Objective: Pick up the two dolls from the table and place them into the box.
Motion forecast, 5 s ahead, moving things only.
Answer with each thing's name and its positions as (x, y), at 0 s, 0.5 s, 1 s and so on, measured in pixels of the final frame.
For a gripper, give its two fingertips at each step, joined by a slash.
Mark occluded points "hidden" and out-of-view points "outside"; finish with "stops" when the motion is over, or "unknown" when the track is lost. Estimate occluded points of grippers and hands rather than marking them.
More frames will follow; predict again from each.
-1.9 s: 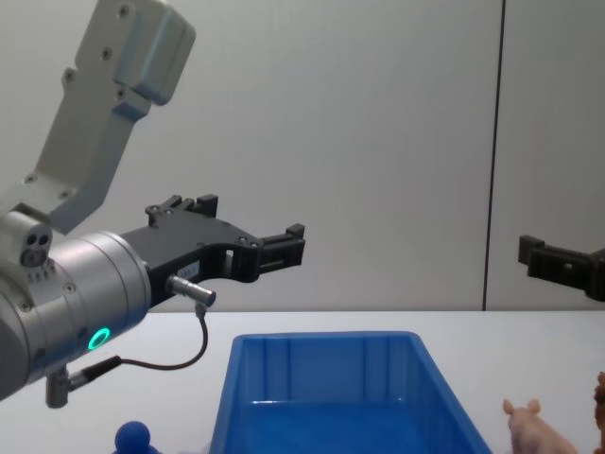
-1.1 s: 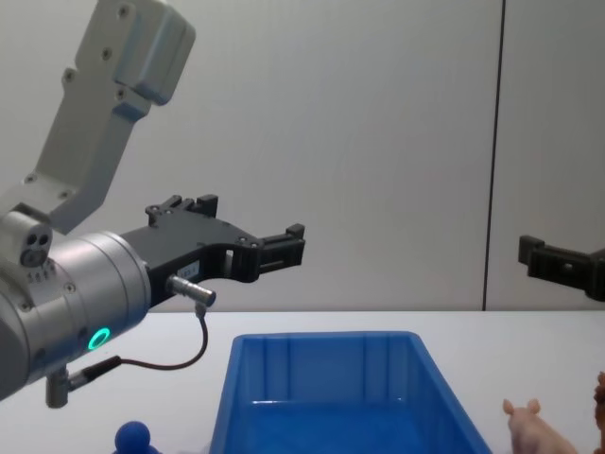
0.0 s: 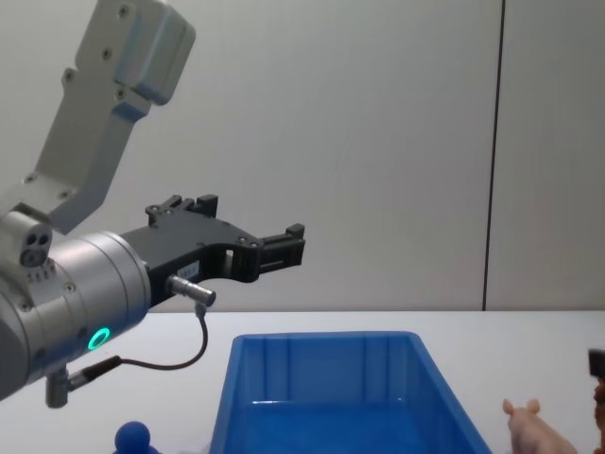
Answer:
brown toy lion: (603, 416) (603, 416) (602, 415) (600, 403) (590, 352) (542, 284) (438, 315) (356, 404) (336, 430) (320, 451) (320, 451)
right gripper: (594, 363)/(603, 340) (597, 425)/(603, 402) (597, 446)/(603, 427) (600, 438)/(603, 424) (593, 380)/(603, 368) (538, 308)/(563, 297) (434, 303)/(464, 292) (376, 329)/(418, 316) (407, 330)/(466, 313) (439, 340)/(510, 320) (476, 384)/(537, 372)

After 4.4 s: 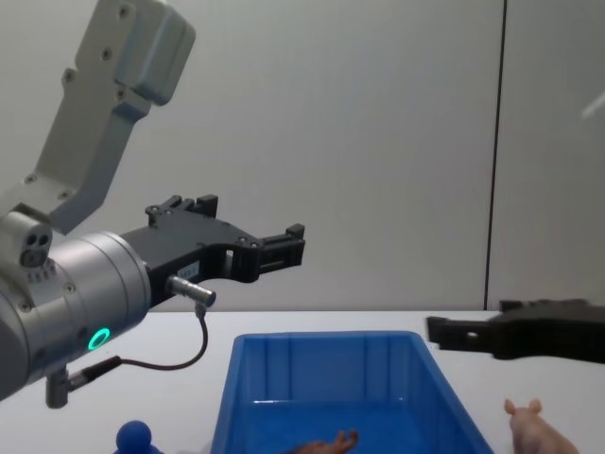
pink toy pig: (539, 438) (539, 438) (539, 438) (539, 437) (538, 417) (518, 344) (435, 284) (385, 402) (377, 433) stops
left gripper: (210, 204)/(297, 242) (210, 204)/(297, 242) (210, 204)/(297, 242) (210, 204)/(297, 242) (210, 204)/(297, 242) (210, 204)/(297, 242) (210, 204)/(297, 242) (210, 204)/(297, 242) (210, 204)/(297, 242) (181, 216)/(268, 256) (144, 231)/(231, 272)
right gripper: (432, 331)/(505, 310) (468, 375)/(532, 362) (505, 419)/(559, 413) (533, 452)/(576, 452) (526, 440)/(555, 436) (503, 369)/(529, 358) (422, 308)/(448, 298) (354, 323)/(405, 309) (390, 320)/(456, 300) (432, 319)/(502, 296) (469, 319)/(540, 295)

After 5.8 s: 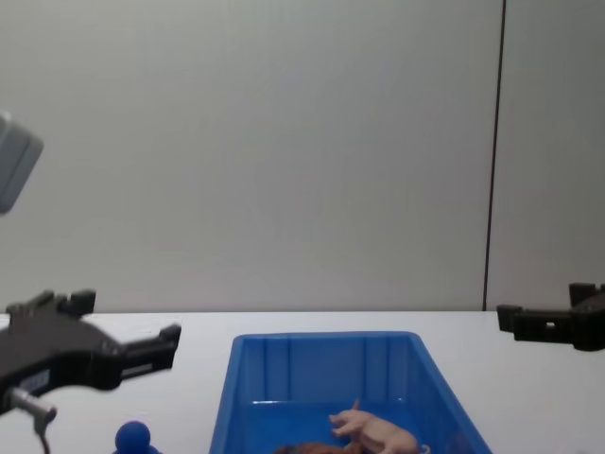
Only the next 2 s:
blue round-headed doll: (135, 448) (135, 448) (135, 448) (143, 423) (150, 397)
left gripper: (87, 301)/(172, 343) (86, 377)/(168, 414) (93, 434)/(174, 452) (110, 413)/(176, 434) (128, 392)/(179, 413)

